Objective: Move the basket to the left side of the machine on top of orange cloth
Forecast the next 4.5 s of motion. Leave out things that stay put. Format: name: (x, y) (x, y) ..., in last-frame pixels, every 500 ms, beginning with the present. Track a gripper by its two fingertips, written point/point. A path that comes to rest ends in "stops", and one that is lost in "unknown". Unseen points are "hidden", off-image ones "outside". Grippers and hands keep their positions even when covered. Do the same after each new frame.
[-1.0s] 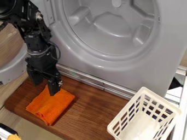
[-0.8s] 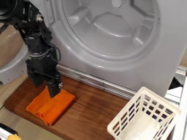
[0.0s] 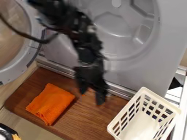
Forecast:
white plastic basket: (144, 120) (144, 120) (144, 120) (139, 117) (133, 114) (98, 106) (66, 95) (52, 88) (52, 93) (52, 97)
black robot gripper: (83, 94)/(100, 105) (109, 102)/(125, 116) (115, 111)/(127, 122) (115, 110)/(121, 116) (111, 106)/(116, 110) (78, 96)/(82, 100) (48, 87)/(52, 91) (33, 81)/(39, 86) (33, 83)/(43, 90) (35, 85)/(51, 95)

